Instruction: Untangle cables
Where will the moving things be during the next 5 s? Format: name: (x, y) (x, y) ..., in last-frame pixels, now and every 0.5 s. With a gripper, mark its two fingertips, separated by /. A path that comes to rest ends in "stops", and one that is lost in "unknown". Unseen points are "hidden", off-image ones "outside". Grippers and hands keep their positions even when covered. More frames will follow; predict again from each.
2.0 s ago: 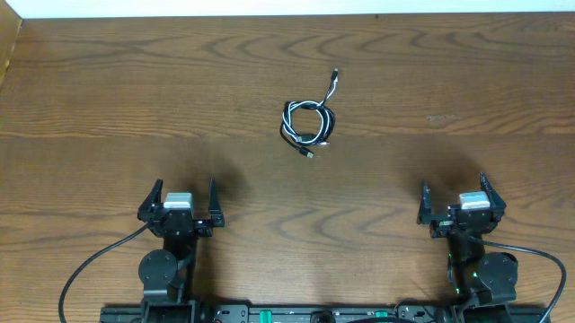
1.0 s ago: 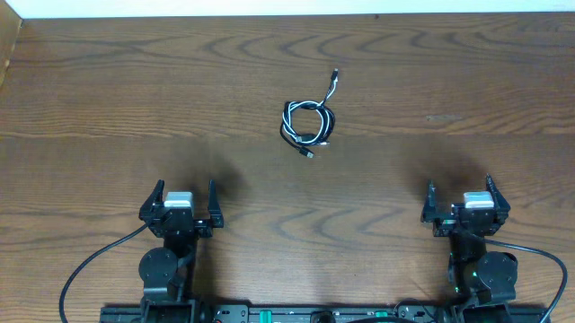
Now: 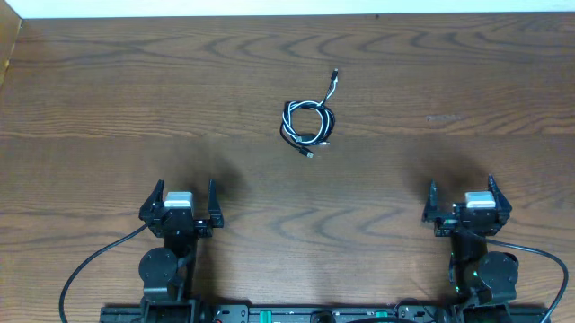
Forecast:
robot's left gripper: (165, 178)/(213, 181) (165, 178)/(213, 181) (165, 178)/(213, 181) (169, 176)/(216, 181) (174, 157)/(223, 168) (219, 94)/(260, 121) (253, 80)/(287, 94) (261, 87)/(288, 92) (272, 102)/(292, 105) (282, 114)/(299, 115) (294, 117)/(295, 117)
robot's right gripper: (433, 180)/(486, 178) (434, 180)/(488, 178) (435, 179)/(488, 178) (419, 184)/(471, 175) (422, 180)/(476, 164) (413, 150)/(464, 131) (402, 142)/(449, 122) (396, 144)/(440, 124) (390, 142)/(430, 127) (388, 144)/(425, 131) (388, 144)/(425, 131)

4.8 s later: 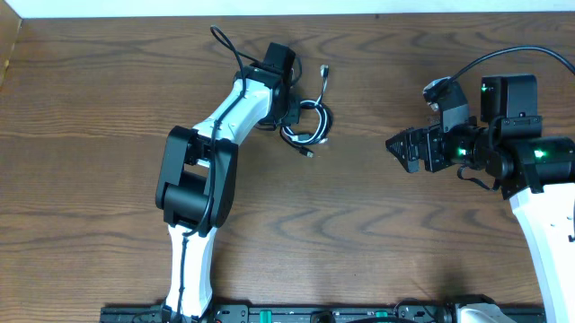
black cable: (306, 122) (311, 127) (314, 129) (314, 128) (315, 126) (318, 124) (326, 120) (334, 116) (336, 124) (333, 139) (326, 152)
white cable: (305, 119) (312, 124) (314, 126) (314, 126) (316, 125) (320, 124) (328, 120) (336, 115) (339, 122) (336, 139) (328, 150)
robot's left gripper: (290, 115)/(293, 115) (309, 106)/(310, 106) (315, 103)/(316, 103) (295, 116)/(304, 116) (298, 122)/(308, 122) (304, 120)/(306, 120) (317, 95)/(319, 95) (320, 99)/(322, 99) (334, 106)/(335, 106) (336, 105)/(337, 105) (321, 107)/(323, 107)
robot's right gripper: (388, 144)/(425, 131) (387, 140)/(421, 132) (376, 135)/(405, 135) (372, 141)/(400, 143) (372, 141)/(401, 143) (372, 141)/(401, 143) (371, 131)/(391, 133) (359, 127)/(366, 129) (347, 130)/(358, 134) (354, 153)/(357, 154) (368, 155)/(369, 156)

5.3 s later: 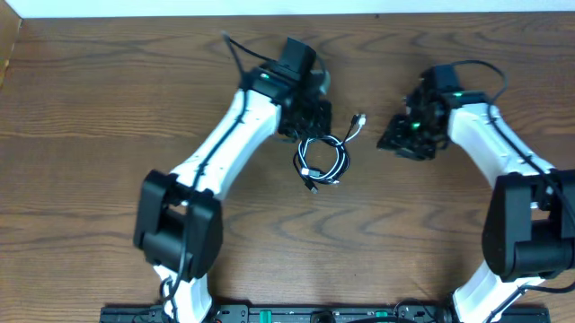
black cable: (323, 160) (324, 160) (321, 158) (312, 112) (311, 83) (317, 84) (320, 85) (328, 87) (330, 89) stops
white cable: (323, 156) (326, 158) (322, 155) (313, 110) (312, 81) (318, 82) (320, 83) (329, 86) (331, 87) stops
robot's left gripper: (331, 130)/(337, 130) (346, 164)/(360, 169) (354, 165)/(356, 165) (338, 95)/(339, 95) (340, 73)/(341, 73) (342, 74)/(343, 73) (343, 74)/(344, 73) (354, 81)/(355, 80) (354, 81)/(355, 80) (356, 83)/(357, 82) (359, 85)/(360, 84)
robot's right gripper: (380, 145)/(396, 151) (399, 144)/(415, 151) (399, 146)/(413, 152) (383, 124)/(398, 129) (345, 114)/(356, 106) (338, 103)/(344, 100) (337, 112)/(337, 112) (352, 103)/(355, 104) (376, 96)/(380, 95) (364, 99)/(364, 99) (357, 98)/(357, 98)

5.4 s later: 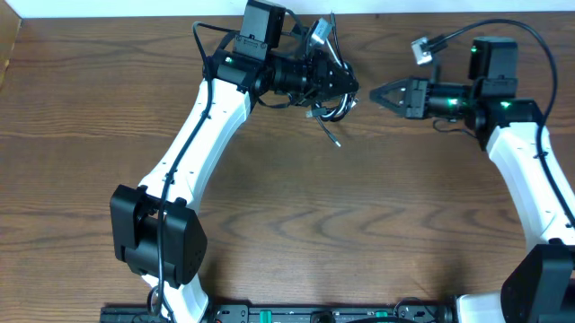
black cable: (333, 91) (325, 95) (325, 96) (328, 93) (328, 90) (314, 93) (301, 108) (312, 115) (321, 116) (343, 110) (360, 105)
white cable: (334, 89) (326, 93) (326, 94) (329, 91) (329, 89) (314, 92) (301, 104) (312, 111) (321, 113) (342, 108) (359, 103)
robot's left gripper: (357, 85)/(358, 85) (350, 88)/(351, 88) (351, 90)/(352, 89) (353, 91)/(354, 91) (360, 75)/(361, 74) (340, 77)/(342, 76) (329, 87)/(331, 86) (342, 92)/(343, 91) (339, 93)/(343, 89) (301, 88)/(306, 87) (326, 105)/(334, 108)
robot's right gripper: (371, 94)/(372, 94) (353, 107)/(354, 107) (350, 108)/(351, 108) (347, 106)/(348, 106) (338, 105)/(339, 105) (340, 108)/(350, 110) (330, 114)/(343, 114) (330, 112)/(340, 113) (335, 113)/(335, 113) (362, 105)/(362, 105) (383, 102)/(383, 102)

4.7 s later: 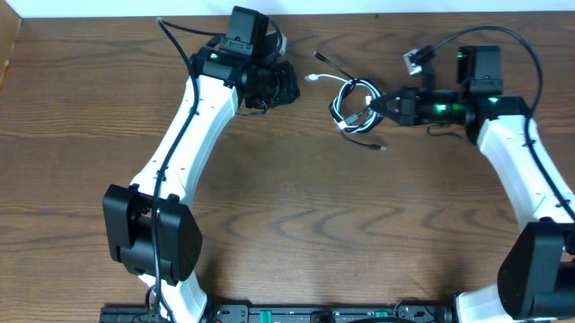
black cable: (355, 106) (363, 105) (363, 108) (368, 110) (365, 108) (351, 116) (333, 131) (337, 143) (339, 136) (344, 126) (359, 123)
white cable: (354, 104) (362, 102) (362, 107) (367, 109) (363, 107) (350, 116) (335, 129) (338, 140) (341, 134) (346, 124) (360, 121)
robot's left gripper: (301, 90)/(307, 90) (331, 103)/(340, 108) (336, 98)/(346, 105) (345, 110)/(351, 113) (344, 103)/(345, 103) (332, 100)/(333, 101) (328, 106)/(329, 106) (333, 117)/(334, 117) (342, 113)/(343, 113) (343, 110)/(344, 110) (347, 89)/(348, 88)
robot's right gripper: (374, 104)/(374, 104) (383, 104)/(383, 104) (382, 108)/(382, 108) (382, 109)/(382, 109) (386, 114)/(386, 114) (403, 128)/(403, 128) (384, 116)/(384, 116) (375, 101)/(378, 101) (344, 123)/(346, 124) (337, 125)/(340, 126) (355, 123)/(357, 124)

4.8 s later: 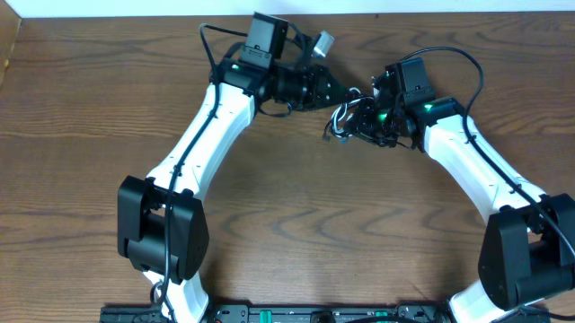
black cable: (349, 119) (375, 129) (370, 142) (370, 149) (370, 151) (373, 154) (375, 158) (366, 151) (348, 135) (329, 120) (332, 123)
white cable: (350, 117) (376, 127) (372, 143) (372, 150) (372, 152) (375, 155) (378, 159) (369, 151) (351, 135) (333, 120) (334, 120)
robot's left gripper: (352, 92)/(353, 92) (327, 77)/(327, 77) (339, 111)/(340, 111) (348, 121)/(352, 122) (342, 128)/(358, 132) (350, 128)/(367, 133) (355, 137)/(371, 144) (357, 139)/(368, 146) (353, 147)/(354, 147) (341, 108)/(343, 108) (337, 106)/(338, 105)
robot's right gripper: (347, 127)/(350, 128) (386, 137)/(387, 138) (397, 163)/(397, 163) (444, 145)/(454, 151) (441, 145)/(455, 153) (440, 146)/(456, 153) (440, 146)/(457, 153) (440, 145)/(457, 153) (440, 145)/(457, 153) (395, 128)/(401, 128) (342, 127)/(345, 127)

